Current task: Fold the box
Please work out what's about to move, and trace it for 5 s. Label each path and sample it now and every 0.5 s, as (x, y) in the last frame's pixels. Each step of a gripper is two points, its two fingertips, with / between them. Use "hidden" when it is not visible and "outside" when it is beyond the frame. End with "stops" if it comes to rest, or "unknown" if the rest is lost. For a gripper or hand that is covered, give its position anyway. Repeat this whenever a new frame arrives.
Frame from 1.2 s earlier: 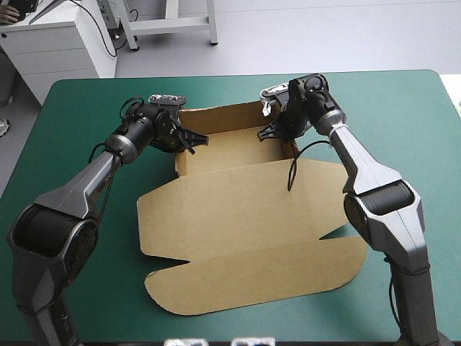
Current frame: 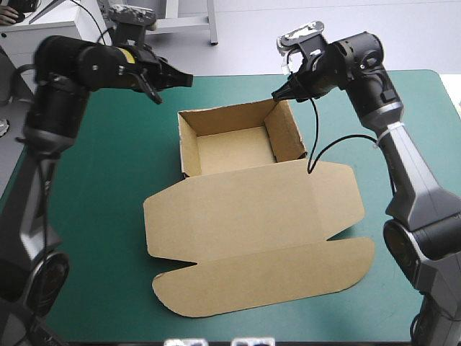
brown cardboard box: (254, 210) (254, 210) (254, 210) (258, 211) (287, 206) (346, 190) (370, 191) (393, 191) (403, 192) stops
left gripper: (164, 63)/(191, 81) (87, 89)/(102, 138) (62, 208)/(78, 268) (70, 262)/(88, 317) (68, 265)/(89, 315) (68, 265)/(89, 315) (68, 265)/(89, 315) (68, 265)/(89, 315) (67, 264)/(88, 314) stops
right gripper: (273, 97)/(295, 81) (281, 90)/(303, 72) (277, 111)/(299, 96) (274, 137)/(293, 131) (308, 135)/(314, 133) (373, 123)/(378, 121) (404, 119)/(409, 118) (435, 116)/(440, 114) (450, 110)/(456, 99) (454, 103)/(459, 75) (410, 221)/(444, 155)

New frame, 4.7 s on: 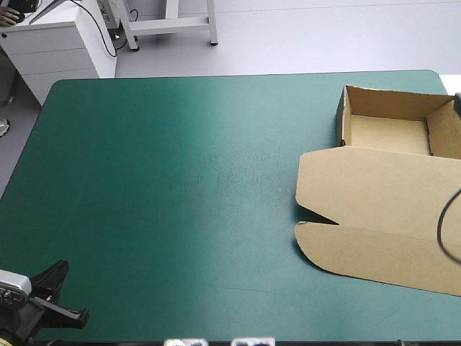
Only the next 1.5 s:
left gripper: (66, 261)/(88, 313) (67, 259)/(88, 312) (73, 260)/(93, 311) (83, 264)/(102, 312)
right gripper: (456, 99)/(460, 65) (388, 261)/(420, 195) (355, 310)/(379, 254) (351, 320)/(377, 266)

